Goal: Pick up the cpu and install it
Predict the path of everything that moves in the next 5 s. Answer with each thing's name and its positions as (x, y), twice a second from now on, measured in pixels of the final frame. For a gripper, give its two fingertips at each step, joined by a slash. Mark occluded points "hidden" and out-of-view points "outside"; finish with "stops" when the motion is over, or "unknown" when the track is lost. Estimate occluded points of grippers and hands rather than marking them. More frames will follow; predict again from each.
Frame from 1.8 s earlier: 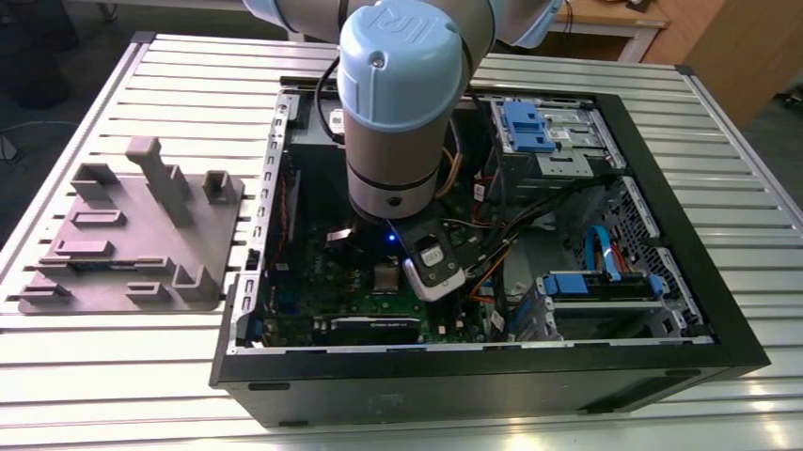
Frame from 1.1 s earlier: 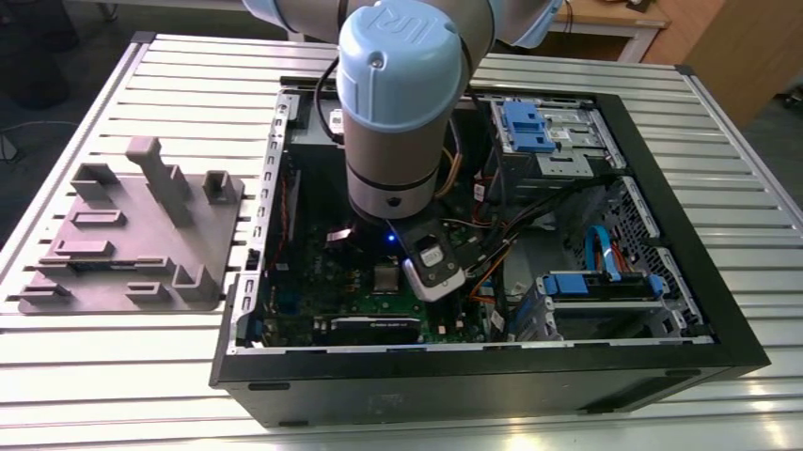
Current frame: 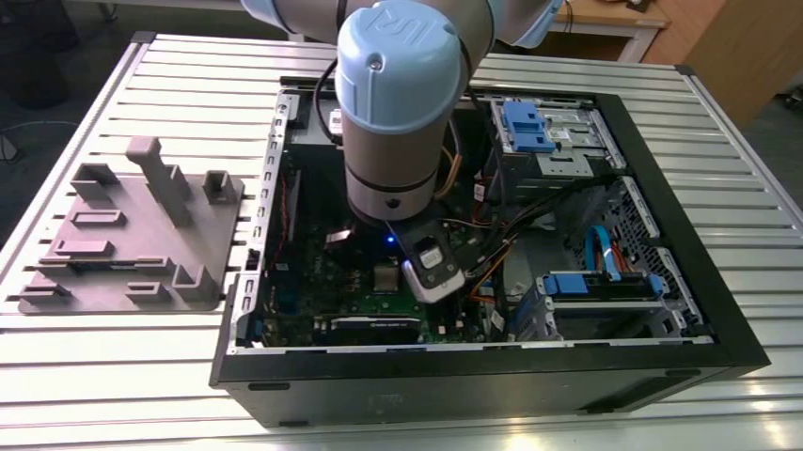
gripper: (403, 285)/(380, 286) (403, 285)/(380, 286) (403, 285)/(380, 286) (406, 285)/(377, 286) (409, 283)/(374, 284) (409, 280)/(374, 281) (409, 280)/(374, 281) (402, 280)/(382, 281) (395, 281)/(389, 281) stops

